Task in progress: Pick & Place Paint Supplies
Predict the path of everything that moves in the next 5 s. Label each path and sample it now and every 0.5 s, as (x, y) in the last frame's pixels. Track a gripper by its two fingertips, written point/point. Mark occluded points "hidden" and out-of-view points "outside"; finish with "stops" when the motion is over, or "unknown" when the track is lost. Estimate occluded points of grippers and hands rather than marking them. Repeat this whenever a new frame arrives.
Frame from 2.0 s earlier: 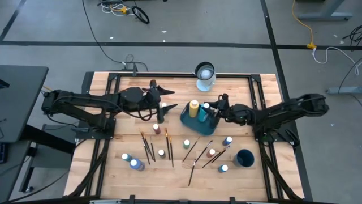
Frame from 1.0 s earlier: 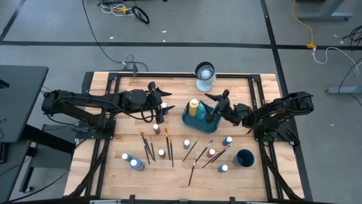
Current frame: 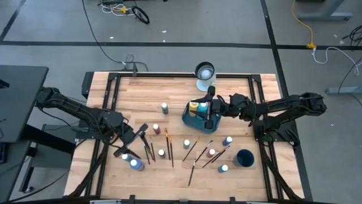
large periwinkle paint bottle: (137, 165) (137, 165) (137, 165) (139, 164) (149, 159) (171, 125) (188, 114) stops
robot's left gripper: (150, 150)/(140, 160) (139, 163)/(128, 170) (143, 163)/(133, 170) (143, 164)/(137, 169) (151, 159)/(148, 163) (173, 122)/(172, 128) (190, 106)/(191, 111) (189, 104)/(190, 108) (189, 104)/(190, 108) (189, 101)/(190, 107) (174, 97)/(177, 103)
robot's right gripper: (190, 110)/(191, 101) (190, 110)/(191, 101) (190, 110)/(191, 100) (190, 110)/(191, 101) (190, 111)/(191, 101) (190, 110)/(192, 98) (195, 101)/(199, 89) stops

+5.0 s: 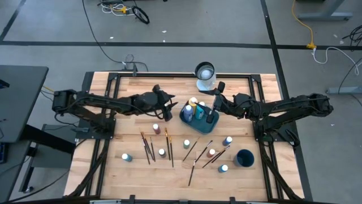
small teal paint bottle: hidden (165, 108) (165, 108) (165, 108) (164, 108) (164, 107) (173, 104) (179, 108) (184, 113) (189, 118) (188, 118)
robot's left gripper: (174, 97)/(177, 103) (166, 98)/(170, 102) (162, 101)/(166, 105) (165, 99)/(169, 104) (162, 101)/(167, 107) (163, 102)/(166, 105) (172, 99)/(174, 103) (181, 107)/(182, 113) (191, 117)/(191, 122) (189, 113)/(190, 117) (189, 112)/(190, 117)

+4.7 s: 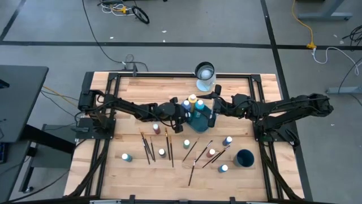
small green paint bottle: (187, 144) (187, 144) (187, 144) (187, 144) (187, 144) (187, 144) (186, 144) (186, 144) (195, 132) (204, 119) (207, 114)
robot's left gripper: (188, 112)/(189, 117) (189, 112)/(189, 118) (188, 111)/(189, 116) (188, 110)/(189, 117) (186, 108)/(187, 115) (161, 91)/(163, 99) (159, 96)/(160, 104) stops
robot's right gripper: (194, 108)/(196, 97) (194, 108)/(196, 97) (194, 108)/(196, 97) (194, 108)/(196, 97) (197, 126)/(194, 114) (192, 143)/(187, 133) (187, 148)/(183, 139) (185, 146)/(184, 142) (186, 144)/(185, 139) (203, 118)/(205, 114) (205, 112)/(207, 108)

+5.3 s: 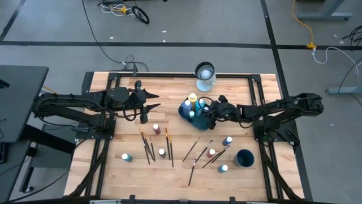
small red paint bottle: (210, 154) (210, 154) (210, 154) (210, 154) (209, 154) (209, 161) (207, 162) (207, 161) (210, 160) (212, 159) (215, 158)
thin black paintbrush: (212, 160) (212, 160) (212, 160) (212, 160) (212, 160) (219, 165) stops
black paintbrush: (221, 155) (221, 155) (221, 155) (221, 155) (221, 155) (229, 161) stops
robot's right gripper: (203, 111)/(206, 107) (203, 107)/(207, 102) (208, 125)/(207, 117) (214, 153)/(209, 146) (209, 159)/(204, 152) (205, 155)/(202, 148) (209, 148)/(207, 140) (227, 144)/(226, 136) (228, 143)/(227, 135) (228, 142)/(228, 138) (211, 132)/(211, 127)

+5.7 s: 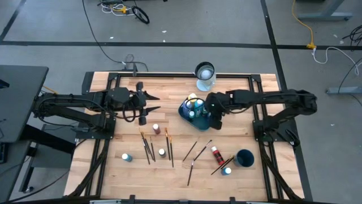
small red paint bottle: (218, 156) (218, 156) (218, 156) (218, 156) (218, 156) (219, 156) (220, 156) (216, 153) (204, 125) (199, 118) (196, 117)
robot's right gripper: (210, 117)/(211, 113) (209, 115)/(211, 110) (211, 113)/(213, 107) (209, 124)/(210, 117) (213, 146)/(215, 140) (214, 151)/(217, 146) (213, 153)/(216, 149) (209, 150)/(210, 147) (201, 119)/(202, 114) (197, 114)/(199, 110) (193, 115)/(195, 111)

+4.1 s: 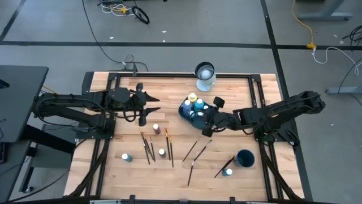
robot's left gripper: (159, 100)/(160, 108) (159, 100)/(160, 107) (159, 100)/(160, 107) (159, 100)/(160, 108) (159, 100)/(160, 108) (159, 100)/(160, 107) (158, 97)/(160, 104) (158, 96)/(160, 103) (159, 92)/(161, 99) stops
robot's right gripper: (198, 115)/(200, 110) (197, 114)/(199, 110) (193, 115)/(195, 111) (192, 114)/(196, 108) (196, 140)/(194, 132) (212, 164)/(206, 158) (224, 164)/(218, 159) (227, 175)/(221, 169) (229, 178)/(222, 173) (230, 176)/(224, 170) (226, 177)/(223, 173)

